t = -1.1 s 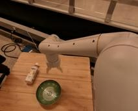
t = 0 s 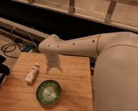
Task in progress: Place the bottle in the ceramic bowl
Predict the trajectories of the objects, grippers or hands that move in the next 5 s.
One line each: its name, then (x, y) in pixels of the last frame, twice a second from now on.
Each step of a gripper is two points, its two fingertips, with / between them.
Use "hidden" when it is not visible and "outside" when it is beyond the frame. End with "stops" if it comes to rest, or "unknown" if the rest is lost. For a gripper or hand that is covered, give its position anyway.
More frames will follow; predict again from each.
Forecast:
robot's right gripper: (49, 73)/(62, 72) (49, 73)/(62, 72) (49, 73)/(62, 72) (46, 71)/(59, 68) (33, 66)/(47, 63) (32, 66)/(46, 62) (28, 66)/(41, 64) (23, 69)/(36, 67) (23, 69)/(36, 67) (28, 70)/(40, 69) (28, 73)/(40, 72)

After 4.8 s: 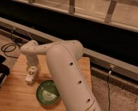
small white bottle: (32, 74) (32, 74) (31, 74) (31, 73) (33, 69) (38, 64) (50, 67) (51, 70) (49, 73) (50, 86) (50, 89)
robot's right gripper: (28, 72)/(40, 71) (26, 74)/(38, 73) (25, 77)/(37, 76) (28, 77)/(34, 76) (32, 72)/(33, 72) (38, 65)/(39, 65) (49, 70)/(50, 70) (50, 73)/(51, 73) (48, 75)/(49, 75) (51, 85)/(52, 85) (49, 89)/(52, 89)

